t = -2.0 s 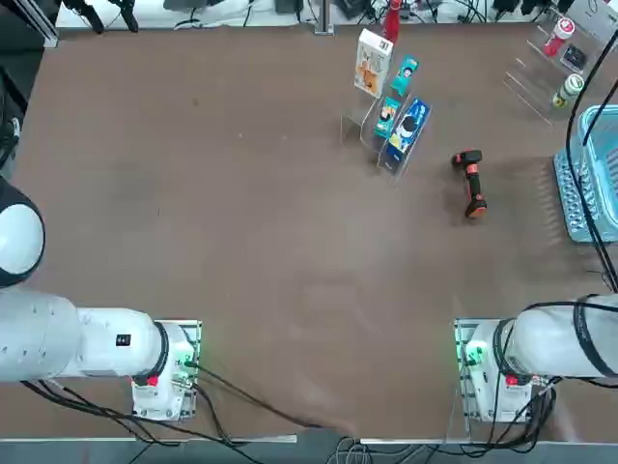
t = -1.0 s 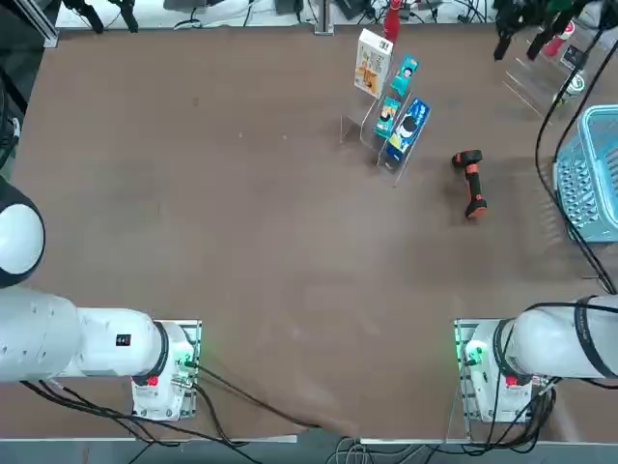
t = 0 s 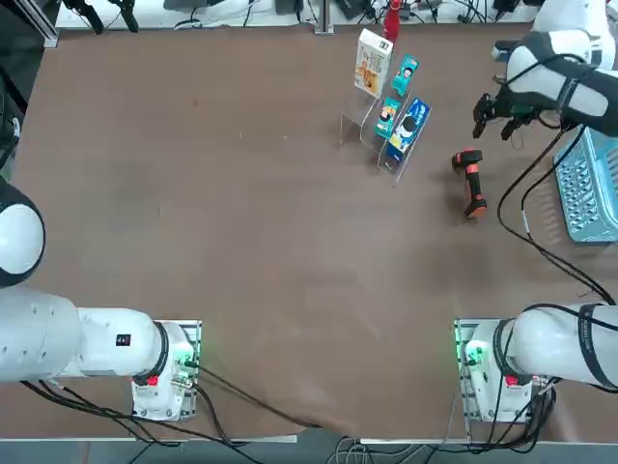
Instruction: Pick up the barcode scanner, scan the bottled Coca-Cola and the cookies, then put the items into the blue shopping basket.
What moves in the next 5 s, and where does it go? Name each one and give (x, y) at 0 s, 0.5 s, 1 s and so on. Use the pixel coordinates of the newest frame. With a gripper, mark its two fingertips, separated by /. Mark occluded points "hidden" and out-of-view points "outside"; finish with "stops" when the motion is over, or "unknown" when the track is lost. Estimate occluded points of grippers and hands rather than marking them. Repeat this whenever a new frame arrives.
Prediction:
black and orange barcode scanner: (471, 182) (471, 182) (471, 182) (471, 182) (471, 182) (471, 182) (473, 177) (478, 159) (486, 128) (483, 116) (468, 110)
right gripper: (476, 137)/(504, 139) (475, 153)/(502, 156) (469, 163)/(495, 167) (467, 172)/(492, 176) (465, 180)/(488, 184) (462, 186)/(484, 189) (465, 182)/(480, 185) (470, 167)/(482, 168) (477, 139)/(490, 140) (473, 129)/(486, 127) (459, 119)/(470, 115)

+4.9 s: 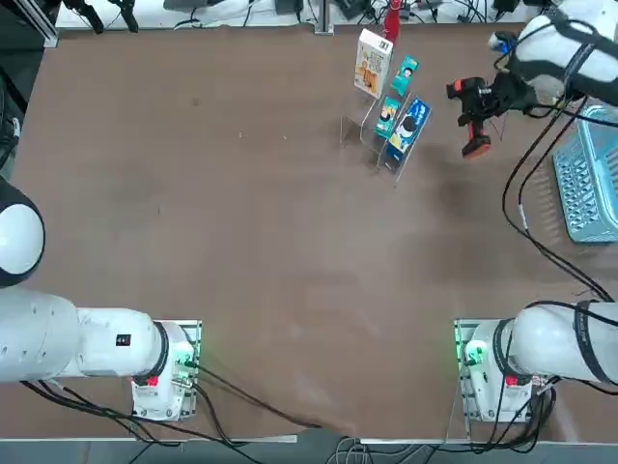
black and orange barcode scanner: (471, 114) (460, 100) (447, 99) (435, 98) (422, 97) (421, 93) (422, 86) (421, 90) (419, 93) stops
right gripper: (462, 124)/(473, 120) (450, 106)/(461, 102) (439, 103)/(448, 99) (428, 101)/(436, 95) (417, 98)/(423, 92) (417, 92)/(422, 87) (418, 86)/(423, 81) (416, 89)/(421, 84) (414, 92)/(420, 87) stops

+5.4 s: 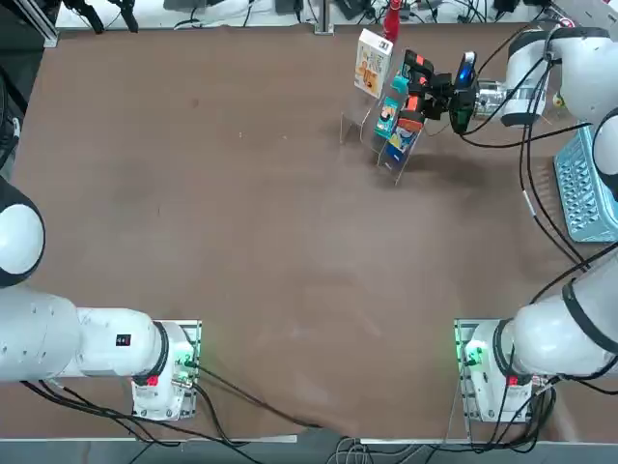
black and orange barcode scanner: (414, 90) (414, 103) (414, 116) (413, 120) (413, 121) (428, 110) (461, 115) (471, 130) (482, 145) (490, 159) (486, 169)
right gripper: (409, 89)/(415, 84) (409, 103)/(415, 98) (408, 116)/(414, 111) (407, 120)/(413, 115) (407, 121)/(413, 116) (423, 111)/(429, 106) (454, 117)/(463, 112) (464, 135)/(475, 131) (474, 152)/(487, 150) (481, 168)/(495, 167) (478, 179)/(491, 178)

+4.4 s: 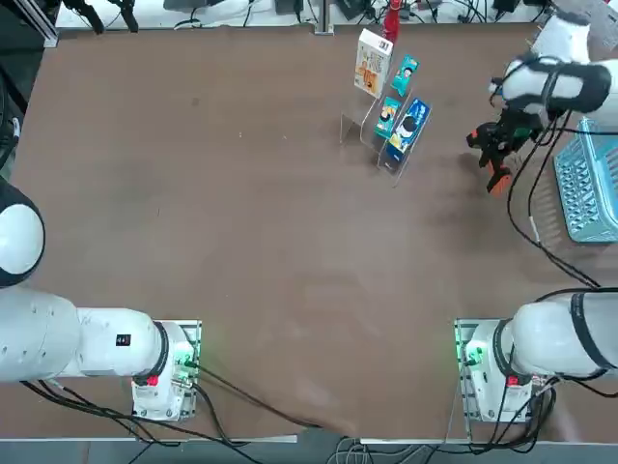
black and orange barcode scanner: (491, 157) (487, 167) (484, 177) (482, 184) stops
right gripper: (482, 165)/(495, 164) (479, 176)/(492, 176) (476, 187)/(489, 187) (474, 193)/(489, 192) (474, 188)/(493, 187) (480, 158)/(505, 156) (465, 104)/(492, 101) (443, 42)/(470, 38) (411, 23)/(437, 17) (385, 18)/(408, 13) (385, 14)/(405, 17)

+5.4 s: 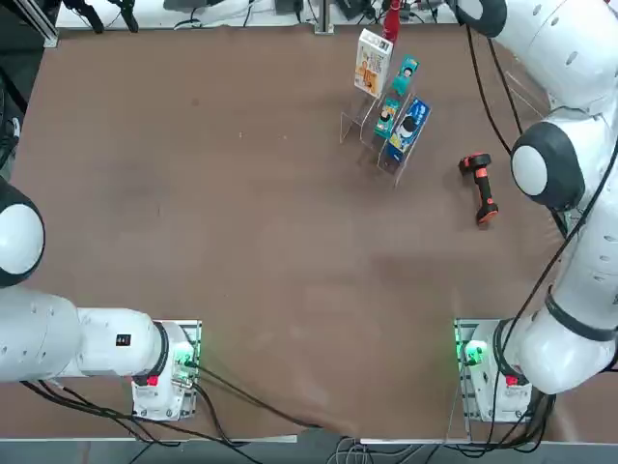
red Coca-Cola bottle: (391, 23) (391, 23) (391, 23) (401, 27) (421, 34) (475, 38) (539, 64) (599, 106) hidden hidden hidden
right gripper: (383, 11)/(405, 17) (385, 10)/(403, 15) (388, 10)/(400, 13) (399, 9)/(411, 10) (420, 7)/(433, 6) (478, 4)/(491, 5) (546, 32)/(556, 30) outside outside outside outside

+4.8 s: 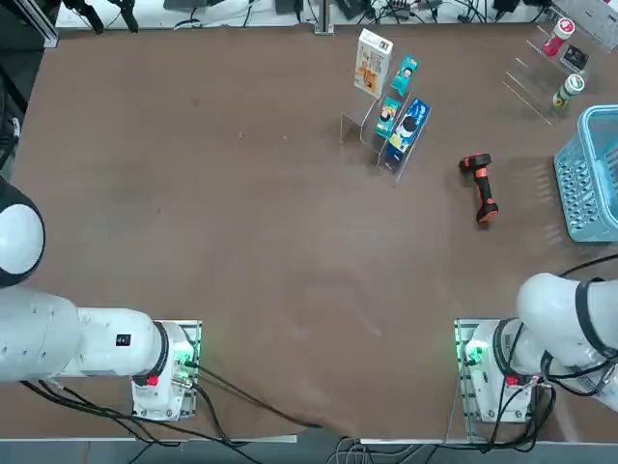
right gripper: outside outside outside outside outside outside outside outside (583, 32)/(616, 35) (532, 29)/(564, 19) (465, 33)/(493, 17)

